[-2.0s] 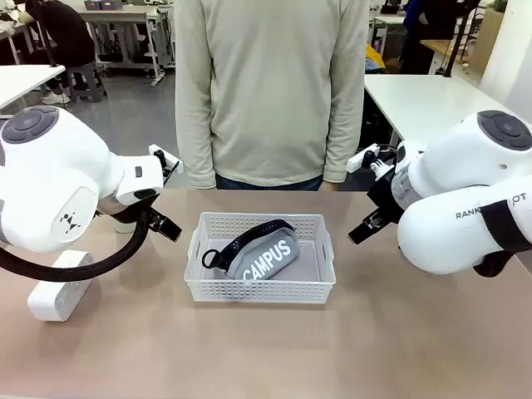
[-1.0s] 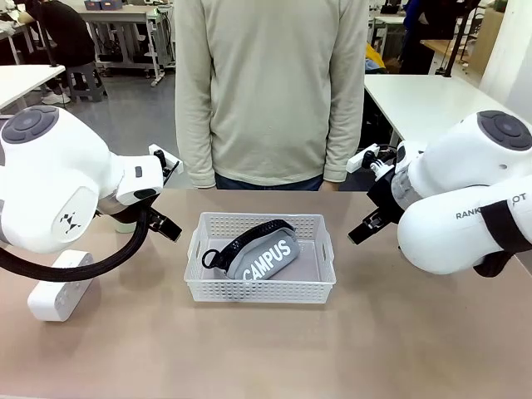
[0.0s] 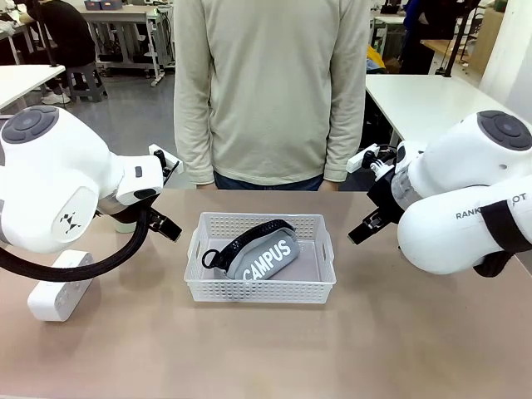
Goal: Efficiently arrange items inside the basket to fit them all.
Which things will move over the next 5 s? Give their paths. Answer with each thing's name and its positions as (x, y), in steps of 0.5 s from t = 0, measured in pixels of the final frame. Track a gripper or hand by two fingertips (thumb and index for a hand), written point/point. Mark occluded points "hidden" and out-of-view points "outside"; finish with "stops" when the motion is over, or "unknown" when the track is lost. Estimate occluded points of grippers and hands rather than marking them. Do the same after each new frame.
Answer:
gray CAMPUS pencil pouch: (258, 253) (258, 253) (258, 253) (258, 253) (256, 253) (263, 244) (300, 251) stops
hand on the left: (215, 201)/(209, 214) (217, 200)/(210, 214) (220, 188)/(214, 201) (238, 208)/(217, 228) (242, 236)/(217, 255) (255, 233)/(237, 246) (310, 243)/(311, 260) (299, 228)/(289, 240) (225, 198)/(219, 211) outside outside
hand on the right: (318, 195)/(323, 209) (318, 195)/(323, 209) (313, 189)/(319, 201) (280, 201)/(285, 219) (266, 222)/(268, 237) (269, 225)/(270, 236) (288, 230)/(292, 246) (293, 217)/(301, 232) (304, 196)/(310, 210) (289, 191)/(294, 204) (292, 191)/(296, 204)
robot's left gripper: (176, 238)/(147, 219) (183, 239)/(155, 221) (100, 167)/(77, 153) outside outside outside outside outside outside (51, 247)/(22, 229) (63, 248)/(24, 238)
robot's right gripper: (379, 220)/(351, 239) (385, 225)/(356, 243) (457, 178)/(435, 184) outside outside outside stops

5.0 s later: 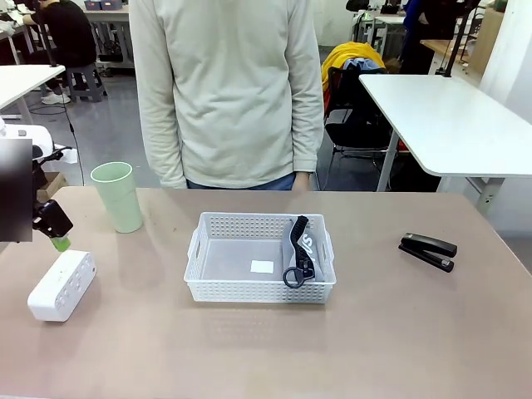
white power strip: (61, 285) (61, 285) (61, 285) (61, 285) (61, 285) (56, 282) (39, 267) hidden hidden hidden hidden
hand on the left: outside outside (192, 201)/(185, 214) (212, 200)/(205, 213) (221, 196)/(215, 210) (226, 195)/(219, 209) stops
hand on the right: (292, 191)/(296, 204) (290, 190)/(294, 204) (285, 191)/(290, 204) (304, 191)/(309, 204) (312, 192)/(317, 206) (315, 194)/(320, 208) stops
robot's left gripper: (63, 248)/(24, 238) (76, 249)/(36, 243) (99, 270)/(61, 263) (96, 285)/(57, 278) (94, 291)/(57, 285) (87, 290)/(56, 285) (73, 275)/(41, 270) outside outside outside outside

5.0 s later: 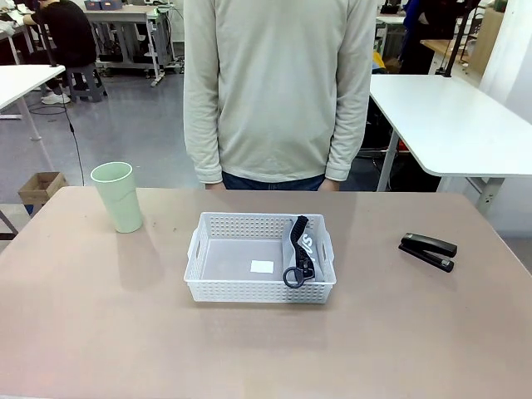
white power strip: hidden (125, 142) (214, 183) (232, 223) (243, 249) (241, 255) (239, 260) stops
hand on the left: (226, 195)/(219, 209) (227, 195)/(220, 209) outside outside outside outside outside outside outside outside (226, 226)/(228, 246)
hand on the right: (318, 194)/(322, 208) (316, 194)/(321, 208) (316, 194)/(321, 208) (316, 194)/(321, 208) (316, 195)/(321, 209) (316, 195)/(321, 209) (316, 195)/(321, 209) (316, 195)/(321, 209) (306, 197)/(311, 212) (282, 204)/(286, 222) (258, 211)/(262, 231)
robot's left gripper: outside (159, 144)/(126, 144) (242, 194)/(218, 179) (253, 241)/(236, 222) (263, 266)/(250, 246) (259, 269)/(246, 251) (256, 275)/(243, 257) (256, 265)/(241, 246) (245, 174)/(218, 165) (86, 131)/(63, 146) (12, 197)/(11, 233)

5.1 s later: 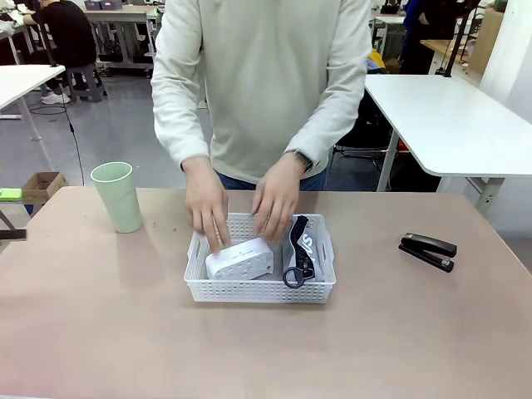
white power strip: (239, 260) (241, 268) (243, 275) stops
hand on the left: (226, 226)/(228, 246) (228, 240)/(226, 262) (230, 254)/(225, 278) (235, 179)/(233, 186) (210, 193)/(205, 206) outside outside outside outside outside (233, 200)/(226, 213)
hand on the right: (253, 213)/(257, 233) (252, 233)/(255, 254) (252, 254)/(254, 275) (253, 174)/(249, 187) (295, 190)/(300, 204) (284, 190)/(289, 203) (292, 194)/(297, 207) (289, 190)/(294, 204) (306, 191)/(311, 205) (323, 192)/(328, 206) (329, 193)/(334, 207)
robot's left gripper: (19, 199)/(23, 235) (29, 201)/(36, 236) stops
robot's right gripper: outside outside outside outside outside (516, 168)/(498, 174) (441, 202)/(430, 230) (438, 229)/(425, 255) (431, 235)/(416, 258) (422, 242)/(407, 263) (419, 247)/(408, 263)

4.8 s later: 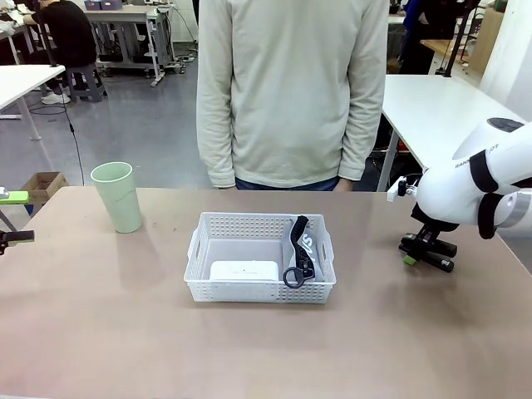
black stapler: (428, 252) (428, 253) (429, 249) (387, 229) (311, 209) (250, 198) (246, 220) (242, 241) (247, 245) (254, 250) (256, 252)
hand on the left: (237, 199)/(230, 213) (227, 200)/(221, 213) (220, 200)/(213, 213) (221, 198)/(214, 211) (222, 196)/(216, 210) (224, 195)/(217, 209) outside outside outside (225, 197)/(219, 210) (225, 197)/(219, 210)
hand on the right: (332, 193)/(338, 207) (324, 194)/(329, 208) (315, 194)/(320, 208) (313, 193)/(319, 208) (316, 195)/(321, 209) (318, 195)/(323, 209) outside outside outside outside outside
robot's right gripper: (422, 243)/(407, 263) (417, 249)/(410, 259) (417, 250)/(411, 258) (427, 211)/(421, 218) (339, 175)/(333, 184) (230, 198)/(223, 209) (216, 223)/(211, 235) (229, 238)/(226, 250) (237, 245)/(235, 257) (244, 248)/(242, 260) (247, 242)/(245, 264)

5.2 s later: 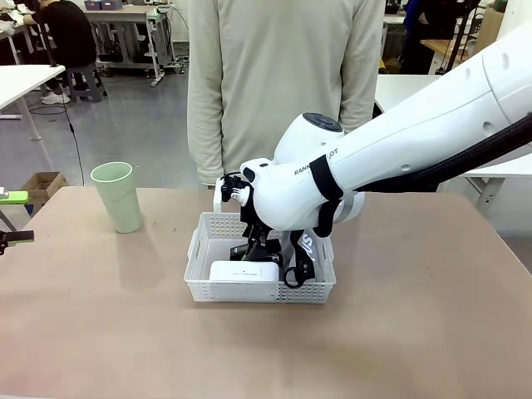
black stapler: (256, 253) (256, 254) (256, 254) (256, 254) (255, 255) (252, 259) (250, 264) stops
hand on the left: (225, 197)/(219, 210) (226, 196)/(220, 209) (235, 185)/(231, 197) (240, 185)/(239, 200) (233, 195)/(233, 216) (230, 184)/(232, 199) (228, 174)/(231, 182) (220, 184)/(218, 194) outside outside outside
hand on the right: outside outside outside (291, 180)/(293, 198) (273, 182)/(276, 209) (274, 176)/(271, 195) (275, 170)/(267, 181) (286, 181)/(285, 192) (293, 190)/(298, 204) stops
robot's left gripper: (27, 199)/(33, 234) (27, 199)/(33, 234) (27, 199)/(33, 234) (27, 199)/(33, 234) (27, 199)/(33, 234) (27, 199)/(33, 234) (27, 199)/(33, 234) (27, 199)/(33, 234) (63, 190)/(58, 208) (80, 197)/(66, 180) (85, 202)/(71, 184)
robot's right gripper: (246, 240)/(243, 264) (241, 229)/(238, 259) (236, 186)/(222, 217) (433, 192)/(428, 206) (530, 205)/outside (520, 206)/(530, 175) outside stops

